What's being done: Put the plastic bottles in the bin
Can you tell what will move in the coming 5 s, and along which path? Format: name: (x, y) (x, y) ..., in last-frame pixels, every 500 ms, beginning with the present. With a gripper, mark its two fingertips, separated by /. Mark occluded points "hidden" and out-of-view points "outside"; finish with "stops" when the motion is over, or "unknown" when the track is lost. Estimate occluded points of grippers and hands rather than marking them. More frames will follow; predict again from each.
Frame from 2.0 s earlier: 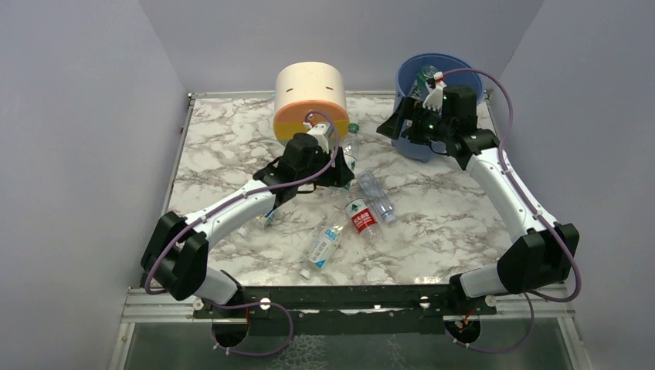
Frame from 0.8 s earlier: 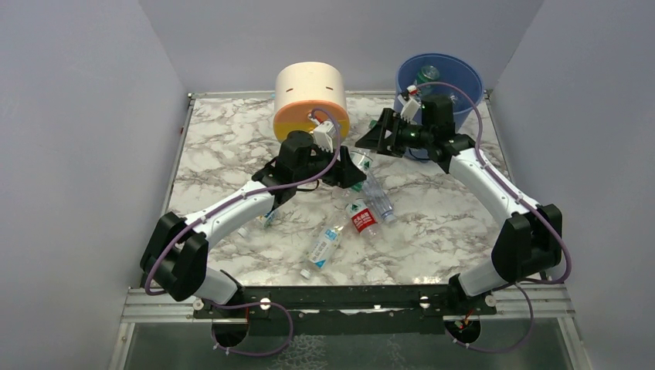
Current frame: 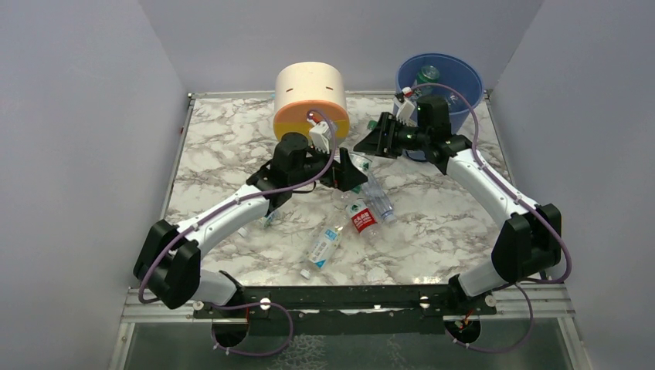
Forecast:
green-label plastic bottle: (361, 158) (360, 157) (361, 134) (391, 90) (422, 78) (435, 74) (434, 75) (433, 75) (433, 73) (436, 87) (435, 89)
robot's left gripper: (348, 168)/(367, 177) (339, 167)/(359, 176) (328, 162)/(350, 172) (325, 162)/(348, 172) (326, 167)/(349, 176) stops
robot's right gripper: (355, 149)/(364, 151) (356, 146)/(365, 149) (361, 115)/(372, 117) (397, 67)/(411, 70) (441, 50)/(455, 56) (449, 52)/(462, 60) (445, 58)/(458, 66) (445, 56)/(458, 65) (446, 55)/(457, 64) (450, 55)/(464, 72) (444, 67)/(460, 84)

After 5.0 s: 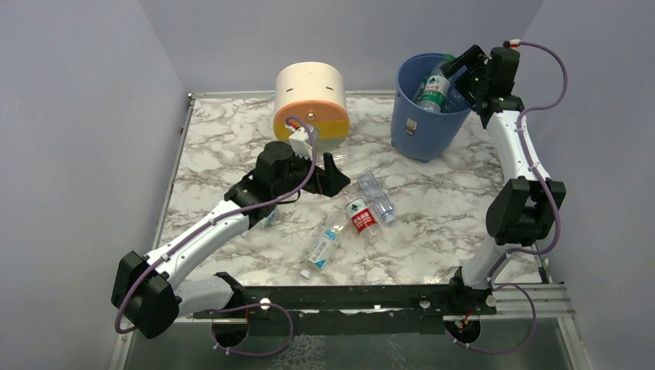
green-label plastic bottle: (435, 89) (435, 89) (435, 91) (443, 86) (451, 75) (447, 75) hidden (441, 87) hidden (439, 84) (438, 86)
robot's left gripper: (327, 171)/(350, 179) (327, 172)/(350, 180) (328, 173)/(351, 181) (329, 174)/(351, 182) (330, 173)/(353, 181) (331, 173)/(353, 182) (331, 173)/(353, 182) (331, 173)/(353, 182) (328, 175)/(351, 183) (315, 194)/(339, 200) (320, 236)/(345, 243)
robot's right gripper: (444, 67)/(459, 84) (439, 63)/(455, 78) (432, 73)/(443, 83) (437, 67)/(450, 75) (447, 50)/(463, 56) (441, 52)/(460, 55) (435, 52)/(458, 51) (435, 48)/(466, 45) (423, 48)/(457, 47) (400, 77)/(432, 77) (376, 127)/(402, 127)

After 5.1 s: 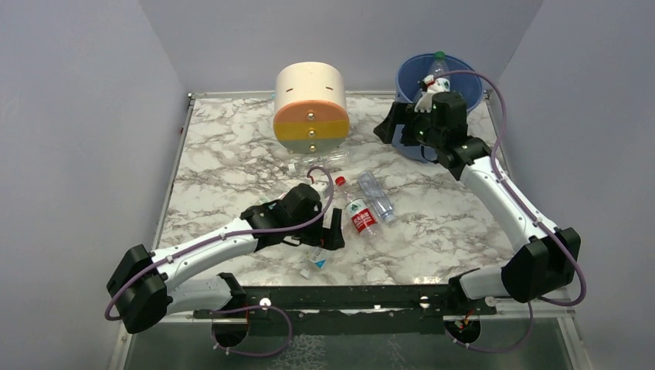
blue-and-white-label plastic bottle: (325, 244) (326, 244) (325, 243) (327, 235) (332, 219) (339, 205) (341, 199) (343, 195) (344, 194) (341, 181) (352, 141)
robot's left gripper: (319, 237)/(344, 244) (313, 247)/(340, 255) (315, 250)/(334, 256) (317, 245)/(335, 251) (324, 229)/(341, 234) (327, 217)/(344, 223) (329, 213)/(346, 219) (333, 206)/(350, 213) (329, 204)/(355, 215) (323, 197)/(352, 208) (314, 191)/(344, 200)
robot's right gripper: (376, 129)/(401, 129) (374, 139)/(398, 139) (373, 141)/(397, 140) (372, 142)/(395, 141) (363, 151)/(382, 151) (351, 161)/(367, 162) (341, 170)/(354, 169) (336, 178)/(348, 177) (337, 178)/(347, 177) (337, 169)/(348, 167) (352, 117)/(365, 115)

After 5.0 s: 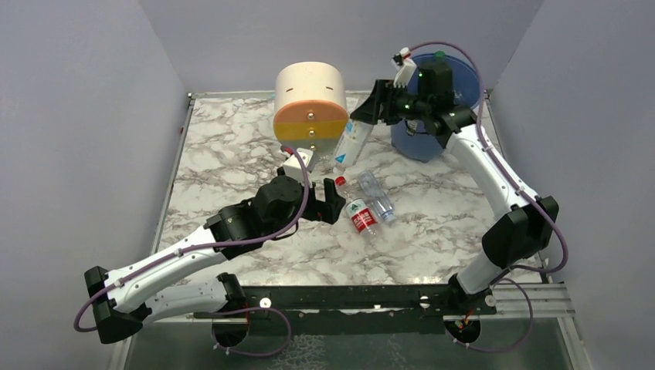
blue-and-white-label plastic bottle: (352, 141) (405, 86) (426, 64) (433, 61) (430, 69) (420, 83) (416, 91) (415, 98) stops
robot's left gripper: (314, 191)/(344, 200) (313, 192)/(343, 202) (313, 193)/(343, 203) (313, 194)/(343, 204) (314, 195)/(344, 205) (315, 196)/(345, 206) (320, 200)/(350, 210) (328, 204)/(357, 211) (344, 207)/(371, 212) (349, 212)/(376, 215) (346, 217)/(373, 220)
robot's right gripper: (353, 115)/(366, 114) (414, 58)/(430, 63) (442, 38)/(459, 47) (451, 39)/(468, 48) (448, 43)/(465, 52) (428, 51)/(453, 61) (431, 40)/(458, 47) (410, 81)/(434, 85) (403, 99)/(426, 102) (401, 106)/(423, 109) (399, 113)/(421, 116)

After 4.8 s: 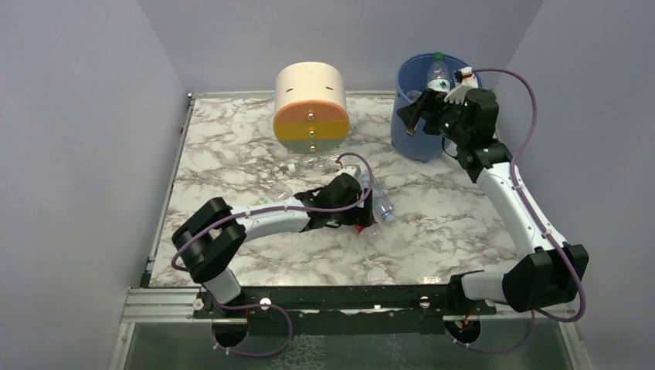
red-label plastic bottle: (359, 213) (359, 213) (356, 209) (353, 207) (353, 204) (352, 193) (349, 185) (349, 184) (348, 183) (348, 183) (347, 177)
robot's left gripper: (347, 215)/(373, 219) (347, 217)/(373, 220) (339, 224)/(365, 227) (340, 223)/(359, 225) (338, 222)/(356, 224) (336, 215)/(353, 217) (333, 210)/(350, 211) (332, 206)/(349, 208) (333, 204)/(351, 206) (332, 203)/(353, 206) (328, 200)/(356, 205)
robot's right gripper: (399, 110)/(421, 113) (399, 113)/(421, 116) (398, 115)/(420, 117) (396, 117)/(418, 119) (394, 117)/(415, 120) (386, 128)/(406, 130) (368, 139)/(386, 142) (350, 153)/(367, 156) (337, 160)/(355, 162) (338, 162)/(350, 163) (337, 159)/(348, 160)

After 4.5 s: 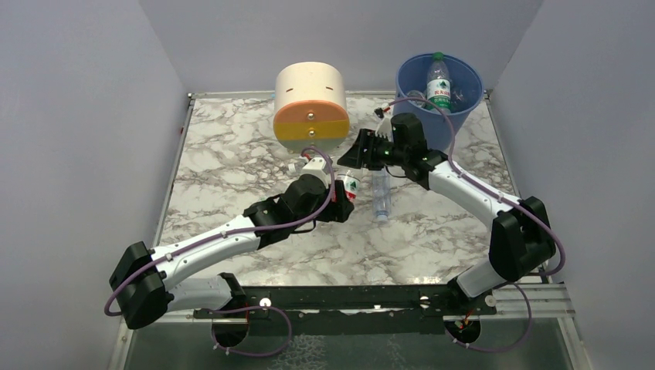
red-label plastic bottle: (348, 183) (347, 177) (345, 172) (344, 168) (341, 165) (337, 163) (334, 163) (334, 163) (355, 134) (397, 97) (430, 70)
robot's left gripper: (332, 203)/(353, 206) (328, 200)/(356, 204) (326, 193)/(353, 197) (322, 189)/(350, 194) (322, 192)/(349, 198) (316, 182)/(342, 186) (314, 180)/(339, 182) (314, 181)/(338, 183) (319, 179)/(342, 183) (328, 180)/(350, 183) (330, 180)/(353, 183)
robot's right gripper: (338, 162)/(350, 163) (337, 159)/(348, 160) (337, 151)/(348, 151) (336, 142)/(348, 142) (333, 139)/(346, 138) (327, 137)/(339, 137) (327, 135)/(338, 135) (326, 135)/(337, 134) (347, 106)/(360, 106) (413, 56)/(428, 60) (451, 33)/(467, 41)

